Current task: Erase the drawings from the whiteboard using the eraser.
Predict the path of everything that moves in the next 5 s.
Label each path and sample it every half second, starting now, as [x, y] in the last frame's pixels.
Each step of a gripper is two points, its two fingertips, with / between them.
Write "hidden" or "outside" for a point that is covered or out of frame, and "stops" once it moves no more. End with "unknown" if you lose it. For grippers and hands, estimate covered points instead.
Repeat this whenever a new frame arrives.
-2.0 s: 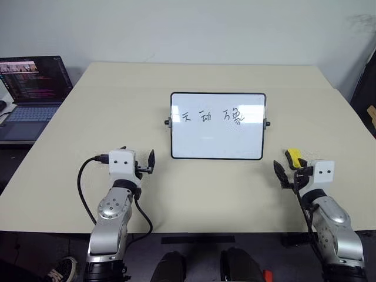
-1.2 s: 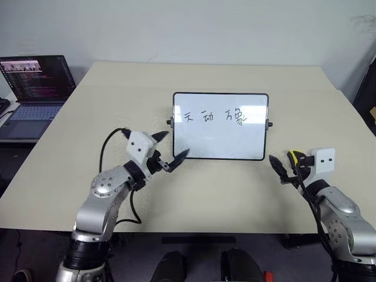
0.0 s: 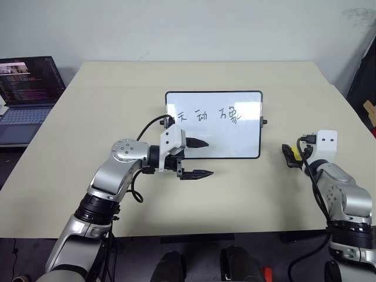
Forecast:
yellow and black eraser: [293, 156] [293, 156] [294, 156] [291, 154] [244, 156] hidden hidden hidden hidden hidden hidden
left gripper: [209, 145]/[214, 173] [209, 145]/[214, 173] [209, 145]/[214, 173] [192, 138]/[204, 161] [159, 121]/[178, 138] [151, 116]/[172, 132] [157, 120]/[176, 135] [160, 121]/[179, 136] [161, 121]/[180, 136] [164, 122]/[183, 138] [167, 122]/[185, 139]
right gripper: [283, 146]/[308, 146] [283, 147]/[307, 147] [286, 150]/[302, 150] [282, 149]/[298, 148] [233, 154]/[248, 148] [200, 140]/[214, 133] [185, 126]/[198, 119] [178, 120]/[190, 111] [180, 117]/[192, 108] [178, 123]/[190, 113] [179, 126]/[191, 116]

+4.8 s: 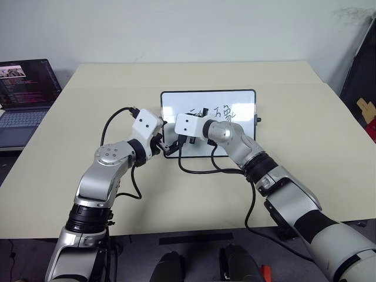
yellow and black eraser: hidden hidden hidden hidden [220, 122] [200, 107] hidden [193, 130] hidden hidden [205, 116]
left gripper: [167, 122]/[184, 140] [167, 122]/[186, 139] [167, 118]/[187, 133] [167, 114]/[188, 127] [165, 111]/[187, 124] [163, 113]/[185, 126] [167, 115]/[188, 129] [170, 116]/[190, 129] stops
right gripper: [176, 129]/[189, 118] [183, 122]/[195, 112] [197, 126]/[210, 117] [212, 130]/[226, 123] [210, 122]/[224, 115] [193, 108]/[207, 101] [193, 113]/[207, 106] [189, 127]/[202, 118] [197, 122]/[210, 114] stops

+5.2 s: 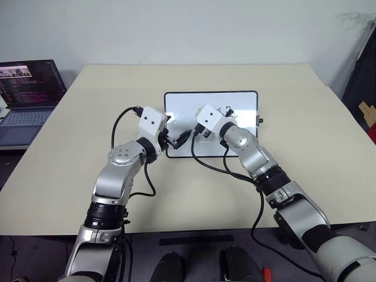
yellow and black eraser: [205, 116] [216, 112] [246, 142] [238, 124] [229, 103] [215, 114] [236, 106] [244, 111] [237, 118] [222, 126] [233, 125]
left gripper: [171, 116]/[192, 129] [172, 117]/[193, 130] [180, 113]/[200, 127] [181, 113]/[201, 127] [182, 113]/[201, 127] [182, 115]/[202, 128] [183, 115]/[203, 129] [183, 115]/[203, 129] [183, 115]/[203, 129] [184, 115]/[203, 129] [182, 118]/[201, 132]
right gripper: [198, 120]/[211, 112] [209, 112]/[223, 106] [236, 140]/[250, 134] [228, 123]/[243, 117] [222, 102]/[236, 98] [207, 115]/[221, 107] [229, 106]/[243, 100] [237, 110]/[251, 106] [230, 117]/[244, 113] [215, 126]/[228, 121] [225, 124]/[239, 119]

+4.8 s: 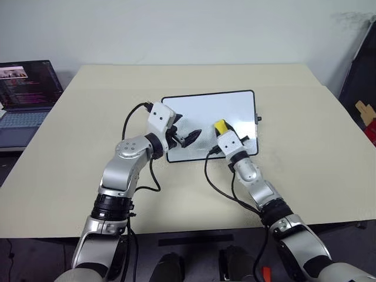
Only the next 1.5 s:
yellow and black eraser: [222, 129] [249, 119] [287, 132] [299, 151]
left gripper: [183, 116]/[202, 130] [181, 121]/[200, 135] [206, 133]/[220, 153] [248, 152]/[255, 180]
right gripper: [215, 129]/[228, 123] [241, 117]/[256, 114] [279, 128]/[295, 127] [291, 147]/[307, 146]

